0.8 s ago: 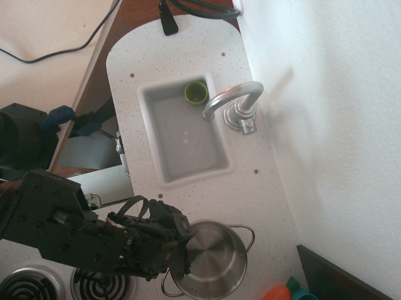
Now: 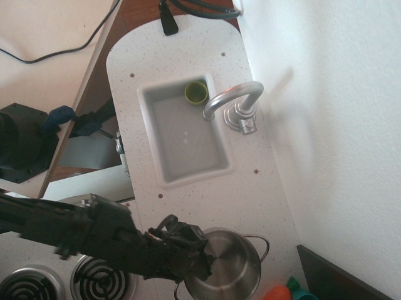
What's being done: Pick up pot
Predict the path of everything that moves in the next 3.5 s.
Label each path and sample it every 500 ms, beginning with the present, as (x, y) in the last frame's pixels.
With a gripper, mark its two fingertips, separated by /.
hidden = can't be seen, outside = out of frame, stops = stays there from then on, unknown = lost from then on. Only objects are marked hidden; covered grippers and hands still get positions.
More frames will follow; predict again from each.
stainless steel pot: (222, 265) (222, 265) (222, 265) (215, 271) (196, 286) (186, 284) (187, 274) (187, 264)
black robot gripper: (216, 259)/(206, 238) (211, 260)/(202, 238) (210, 257)/(204, 241) (207, 259)/(202, 244) (180, 272)/(179, 256) (168, 273)/(174, 253) (168, 265)/(173, 244) (167, 257)/(171, 235)

